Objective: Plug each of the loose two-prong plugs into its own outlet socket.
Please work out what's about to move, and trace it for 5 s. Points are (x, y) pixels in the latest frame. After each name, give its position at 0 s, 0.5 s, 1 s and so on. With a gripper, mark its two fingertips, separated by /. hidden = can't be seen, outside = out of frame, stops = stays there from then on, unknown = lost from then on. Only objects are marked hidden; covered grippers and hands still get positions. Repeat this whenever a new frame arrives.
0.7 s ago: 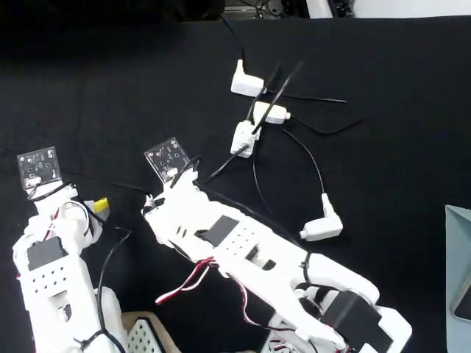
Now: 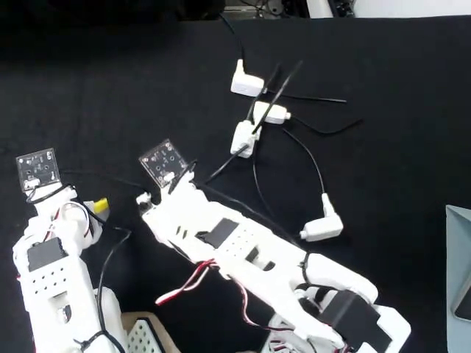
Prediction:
white angled plug with black cables: (158, 215) (161, 218) (157, 221) (162, 208) (218, 154) (223, 139) stops
white angled plug with black cables: (245, 138) (245, 138) (245, 138) (245, 138) hidden hidden (252, 130) stops
left gripper: (104, 204)/(80, 208) (104, 204)/(80, 208) (104, 204)/(80, 208) (105, 206)/(81, 209) (105, 207)/(81, 210) (105, 207)/(81, 210) (96, 210)/(81, 210) (93, 212)/(85, 213) (100, 212)/(92, 213) (101, 227)/(93, 227) (101, 234)/(93, 234)
right gripper: (144, 212)/(158, 199) (147, 216)/(160, 204) (149, 225)/(160, 211) (158, 217)/(167, 202) (216, 163)/(225, 148) (227, 149)/(240, 135) (258, 148)/(269, 143) (272, 179)/(283, 177) (272, 196)/(282, 194) (273, 222)/(282, 220) (276, 237)/(284, 235)

